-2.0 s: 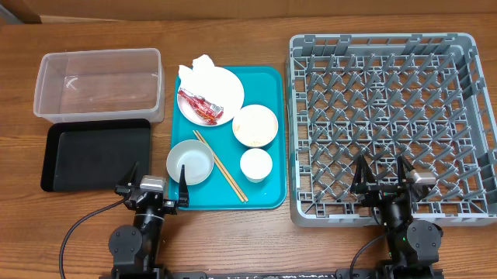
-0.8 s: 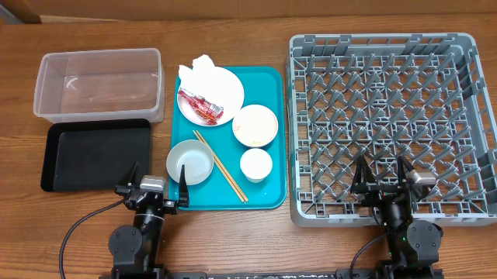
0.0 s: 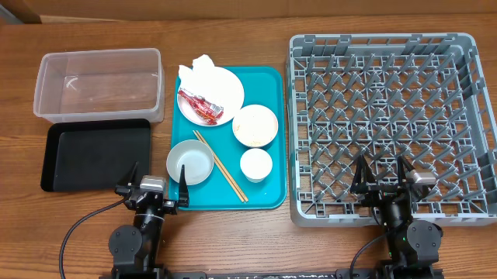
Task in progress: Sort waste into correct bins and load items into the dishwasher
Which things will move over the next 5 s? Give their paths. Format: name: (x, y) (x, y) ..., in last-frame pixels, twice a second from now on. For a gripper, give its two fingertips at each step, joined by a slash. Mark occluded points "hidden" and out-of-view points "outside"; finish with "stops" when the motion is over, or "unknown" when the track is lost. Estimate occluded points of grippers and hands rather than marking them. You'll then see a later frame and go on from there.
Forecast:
robot's left gripper: (140, 162)/(182, 167) (140, 162)/(182, 167) (139, 162)/(181, 167) (139, 162)/(181, 167) (129, 145)/(176, 151) (149, 89)/(194, 98) (181, 62)/(220, 66) (192, 85)/(224, 78) (196, 91)/(226, 84) (192, 88)/(226, 73) (198, 101)/(228, 86)
robot's right gripper: (360, 156)/(399, 155) (360, 156)/(399, 155) (360, 156)/(399, 155) (360, 157)/(398, 155) (367, 153)/(410, 150) (373, 128)/(420, 125) (356, 98)/(399, 98) (338, 105)/(375, 106) (335, 104)/(371, 107) (335, 106)/(371, 110) (337, 111)/(374, 116)

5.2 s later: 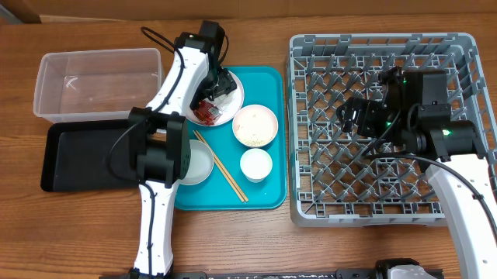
crumpled white napkin: (210, 88) (213, 87) (191, 77) (147, 74) (130, 89) stops
red wrapper: (202, 109) (207, 100) (188, 89) (139, 89) (114, 104) stops
white cup: (256, 165) (256, 165) (256, 165) (256, 165) (256, 165) (256, 165) (256, 165) (256, 165) (256, 165) (258, 146) (261, 126)
robot's left gripper: (200, 103)/(226, 91) (215, 98)/(215, 98) (193, 59)/(193, 59) (121, 65)/(125, 61) (126, 81)/(141, 69) (132, 46)/(155, 37) (179, 95)/(202, 91) (227, 144)/(247, 148) (238, 154)/(246, 157) (240, 159)/(240, 159) (254, 136)/(254, 136)
robot's right gripper: (337, 111)/(374, 116) (337, 111)/(374, 116) (337, 111)/(374, 116) (337, 112)/(374, 116) (337, 112)/(374, 116) (337, 112)/(374, 116) (337, 111)/(374, 116) (337, 112)/(374, 116) (337, 112)/(374, 116) (337, 113)/(374, 118) (308, 100)/(335, 97)

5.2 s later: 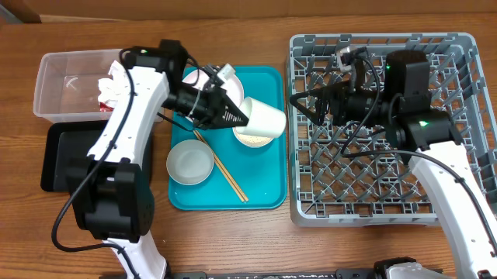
white cup: (262, 119) (259, 102) (255, 97) (248, 96) (282, 85) (308, 97) (330, 132) (330, 166) (323, 188) (317, 196) (316, 197)
robot's left gripper: (248, 123)/(248, 122) (248, 108)/(248, 108) (247, 104)/(247, 104) (247, 108)/(248, 105) (240, 108)/(242, 102) (216, 109)/(227, 106) (197, 112)/(211, 110) (196, 110)/(210, 108) (196, 110)/(210, 108) (195, 110)/(210, 108) (189, 99)/(203, 97)
robot's right gripper: (290, 100)/(310, 91) (264, 114)/(270, 96) (262, 110)/(265, 97) (259, 110)/(261, 97) (288, 96)/(294, 91) (309, 102)/(327, 104) (328, 117)/(350, 121) (327, 165)/(350, 170) (316, 186)/(339, 191) (306, 185)/(342, 193) (289, 131)/(325, 137)

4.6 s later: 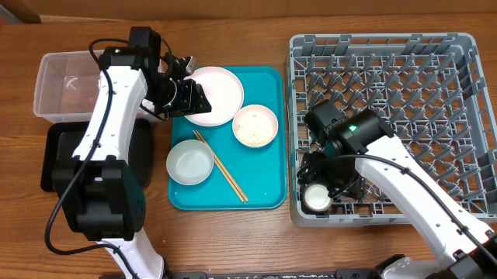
robot's left gripper: (195, 111)/(210, 108) (184, 102)/(199, 99) (184, 121)/(208, 119) (191, 152)/(212, 149) (204, 158)/(223, 156) (208, 152)/(227, 150) (219, 131)/(239, 130) (254, 121)/(273, 126) (265, 123)/(280, 133) (270, 128)/(280, 135) (276, 128)/(286, 135)
robot's right gripper: (305, 183)/(341, 191) (287, 127)/(323, 133) (282, 117)/(318, 121) (283, 114)/(321, 119) (283, 114)/(321, 118) (283, 111)/(321, 115) (281, 107)/(319, 111) (310, 96)/(348, 105) (342, 91)/(381, 105) stops

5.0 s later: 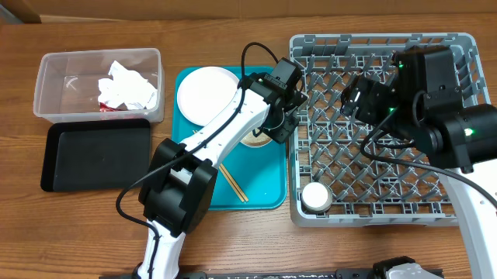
pale pink bowl: (255, 126) (255, 126) (255, 126) (253, 122) (251, 118) (234, 107) (159, 105) (134, 144) (119, 143) (112, 127) (103, 123)
white rice: (254, 130) (254, 130) (254, 130) (252, 126) (250, 122) (233, 111) (156, 110) (127, 151) (114, 166) (114, 165) (116, 162)
robot's left gripper: (276, 128)/(286, 135) (268, 127)/(277, 134) (266, 132)/(273, 139) (265, 138)/(270, 143) (266, 139)/(266, 139) (255, 111)/(255, 111) (180, 101)/(180, 101) (143, 137)/(144, 137) (111, 132)/(111, 132) (96, 116)/(95, 116) (89, 114)/(89, 114)

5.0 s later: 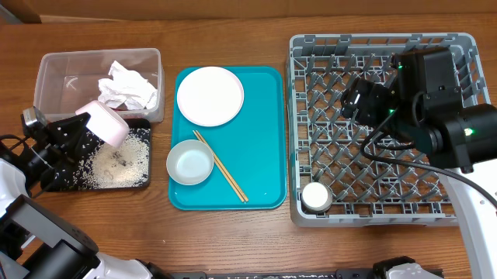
pale pink bowl: (103, 123) (113, 108) (203, 101) (234, 133) (240, 138) (240, 138) (240, 138) (238, 138) (258, 82) (334, 12) (335, 28)
robot's left gripper: (89, 114)/(89, 114) (108, 96)/(108, 96) (226, 103)/(226, 103) (250, 138)/(250, 138) (232, 131)/(245, 135) (165, 79)/(185, 77) (141, 80)/(183, 74) stops
robot's right gripper: (342, 98)/(382, 112) (342, 98)/(382, 112) (342, 98)/(382, 112) (342, 99)/(382, 113) (335, 91)/(375, 104) (252, 114)/(287, 115) (248, 133)/(270, 133) (260, 139)/(260, 139) (291, 78)/(291, 78) (354, 26)/(355, 26) (353, 33)/(353, 33)

